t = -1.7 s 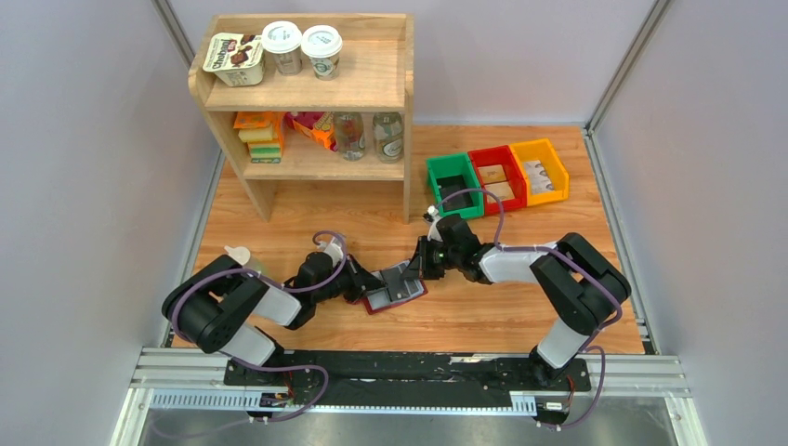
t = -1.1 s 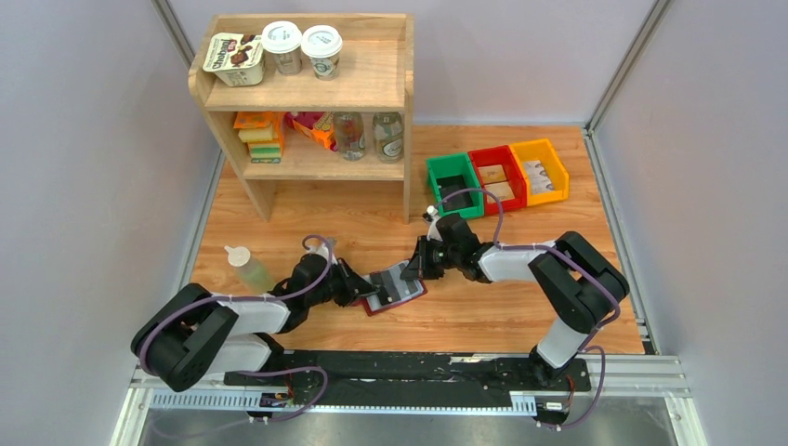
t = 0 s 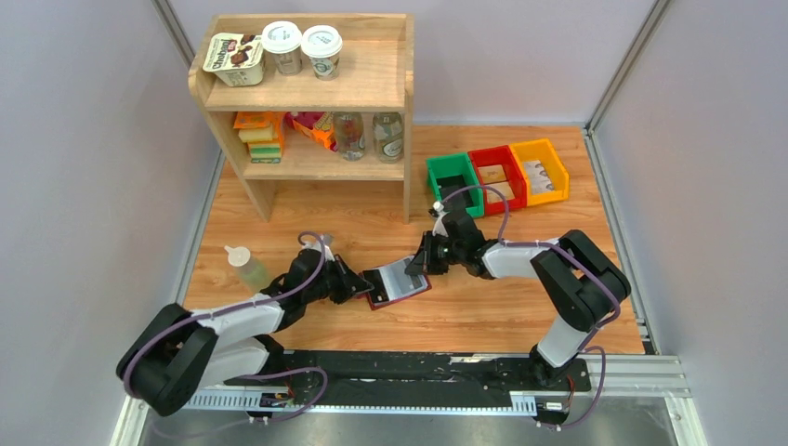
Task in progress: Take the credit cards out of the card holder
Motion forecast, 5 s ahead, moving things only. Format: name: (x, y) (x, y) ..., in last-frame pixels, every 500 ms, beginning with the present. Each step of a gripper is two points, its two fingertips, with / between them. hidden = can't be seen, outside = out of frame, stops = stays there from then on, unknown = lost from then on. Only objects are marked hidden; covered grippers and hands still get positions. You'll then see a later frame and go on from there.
red card holder: (396, 282) (402, 278) (406, 275) (406, 275) (406, 275) (406, 275) (406, 275) (406, 275) (406, 275) (408, 276) (412, 277)
black credit card: (374, 287) (381, 269) (389, 257) (400, 255) (424, 226) (473, 188) (459, 193) stops
robot's left gripper: (371, 285)/(371, 285) (371, 265)/(371, 265) (383, 259)/(383, 259) (393, 259)/(393, 259) (359, 233)/(373, 251) (304, 230)/(331, 240) (325, 236)/(353, 245) (348, 250)/(374, 254) (362, 262)/(387, 261) (374, 281)/(383, 279) (383, 285)/(387, 284)
robot's right gripper: (408, 270)/(408, 270) (414, 251)/(425, 250) (413, 247)/(427, 227) (408, 254)/(409, 252) (442, 217)/(442, 217) (476, 184)/(476, 184) (455, 181)/(459, 182) (463, 173)/(487, 180) (428, 255)/(452, 258) (415, 272)/(434, 273) (414, 278)/(432, 278)

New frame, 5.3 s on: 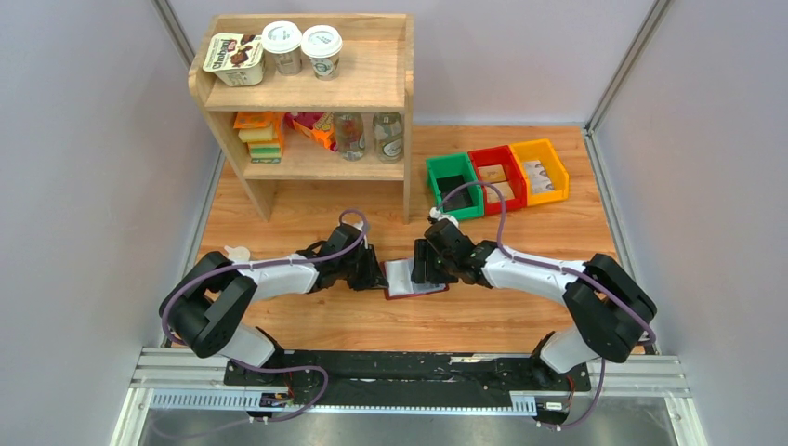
robot's right gripper: (413, 278)/(431, 278) (383, 285)/(400, 282) (404, 253)/(434, 249) (416, 271)/(442, 268) (414, 274)/(437, 270) (406, 272)/(432, 268) (404, 271)/(429, 267) (413, 270)/(441, 264) (404, 273)/(428, 269) (404, 272)/(415, 273) (405, 269)/(412, 270)

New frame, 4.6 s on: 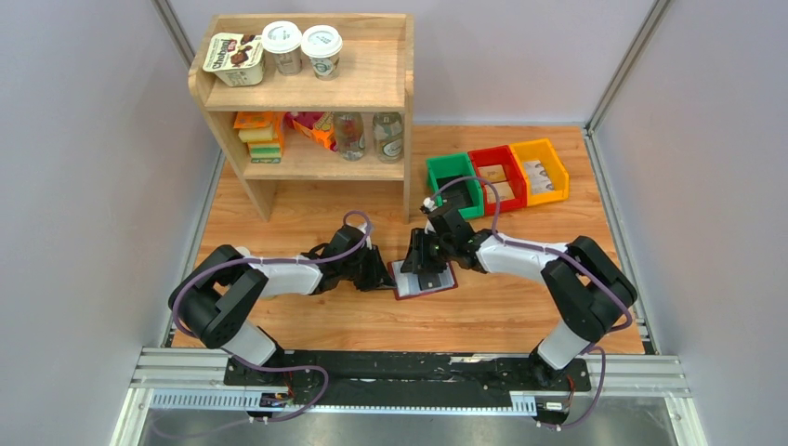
robot's left gripper: (393, 286)/(395, 285) (385, 275)/(401, 273) (397, 283)/(409, 286) (406, 282)/(415, 284) (408, 281)/(414, 282) (387, 277)/(407, 278) (410, 264)/(426, 262) (415, 274)/(428, 270) (417, 273)/(425, 269) stops
robot's right gripper: (402, 270)/(412, 271) (406, 270)/(412, 271) (407, 266)/(411, 267) (407, 266)/(410, 267) (420, 240)/(430, 241) (443, 247)/(452, 248) (437, 256)/(443, 256) (436, 265)/(440, 265) stops

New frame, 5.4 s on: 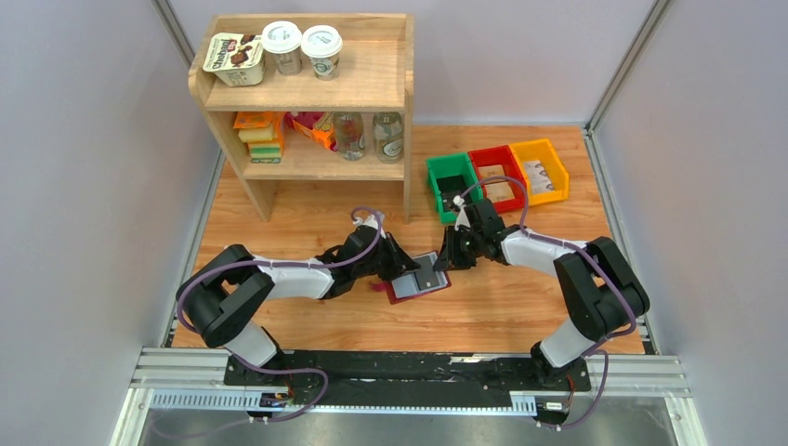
robot's left gripper: (420, 266)/(420, 266) (417, 270)/(421, 267) (414, 273)/(420, 270) (415, 274)/(419, 272) (419, 270)/(419, 270) (418, 272)/(423, 269) (417, 273)/(425, 268) (413, 276)/(421, 269) stops

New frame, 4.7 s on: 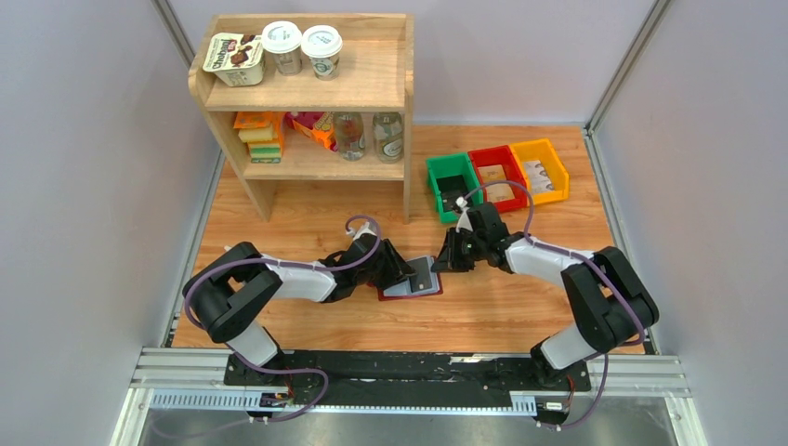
black credit card: (419, 275) (419, 276) (419, 275) (413, 278) (409, 280) (410, 281) (410, 282) (410, 282) (410, 282) (406, 284) (403, 285)
robot's left gripper: (407, 276)/(415, 271) (409, 276)/(415, 272) (411, 273)/(411, 273) (409, 272)/(409, 272) (400, 280)/(400, 280) (401, 281)/(401, 281) (401, 282)/(401, 282) (401, 282)/(401, 282) (399, 285)/(400, 285) (399, 285)/(399, 285) (393, 288)/(399, 282)

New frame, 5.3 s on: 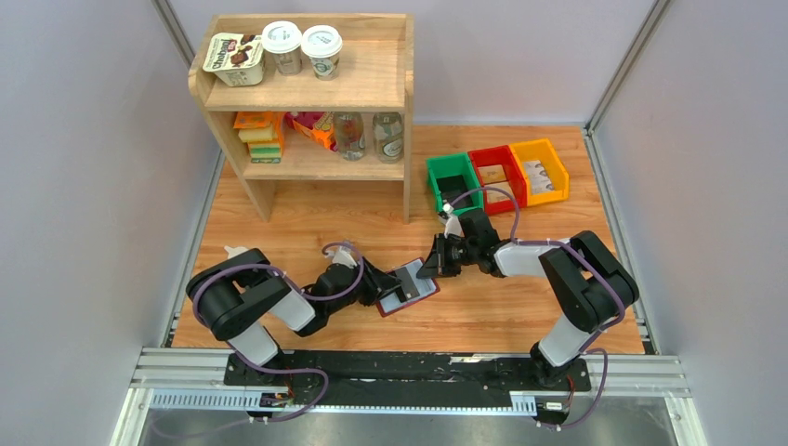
black credit card: (404, 285) (397, 285) (382, 270) (390, 249) (409, 243) (428, 238) (442, 217) (455, 197) stops
robot's left gripper: (397, 285)/(402, 280) (393, 284)/(393, 284) (377, 270)/(377, 270) (387, 249)/(387, 249) (420, 251)/(420, 251) (416, 230)/(421, 241) (333, 212)/(364, 228) (320, 234)/(352, 243) (346, 252)/(375, 260) (355, 270)/(384, 275) (361, 288)/(386, 288)
robot's right gripper: (419, 274)/(419, 274) (418, 274)/(418, 274) (422, 269)/(428, 270) (421, 230)/(440, 212) (429, 256)/(437, 232) (433, 241)/(433, 241) (468, 199)/(468, 199) (461, 180)/(461, 180) (463, 179)/(478, 182) (446, 215)/(468, 215) (420, 275)/(444, 273)

